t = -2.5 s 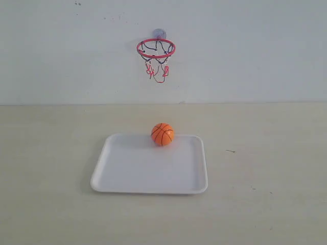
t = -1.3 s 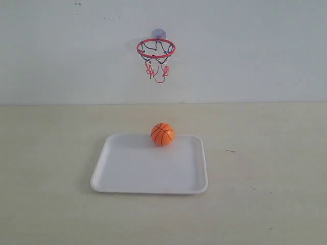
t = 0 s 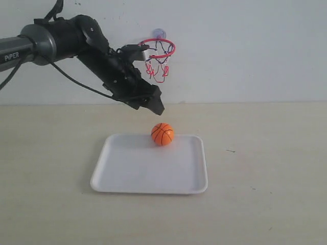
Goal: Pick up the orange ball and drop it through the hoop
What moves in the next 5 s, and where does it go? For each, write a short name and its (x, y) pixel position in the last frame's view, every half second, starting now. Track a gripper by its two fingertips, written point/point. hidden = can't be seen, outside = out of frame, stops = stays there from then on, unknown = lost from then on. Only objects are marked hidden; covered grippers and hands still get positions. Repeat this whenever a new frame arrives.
small orange basketball: (162, 134) (164, 135) (165, 135) (165, 134) (148, 136) (119, 83) (128, 54) (138, 25) (143, 12) (154, 33) (147, 85)
robot's left gripper: (140, 108)/(162, 113) (156, 111)/(178, 116) (155, 120)/(177, 126) (159, 135)/(175, 142) (141, 136)/(157, 145) (111, 84)/(129, 90) (117, 14)/(136, 21) (131, 19)/(148, 23) (136, 16)/(152, 16) (136, 18)/(155, 18) (134, 25)/(156, 28)

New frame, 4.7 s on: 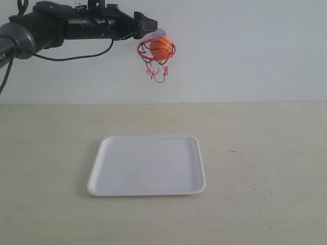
small orange basketball: (161, 47) (139, 93) (118, 114) (109, 122) (117, 114) (125, 105) (127, 106) (128, 109) (136, 110) (132, 109) (128, 110)
robot's left gripper: (136, 25)/(157, 25) (122, 27)/(140, 31) (76, 70)/(77, 70) (44, 83)/(46, 82) (4, 115)/(6, 114) outside outside stops

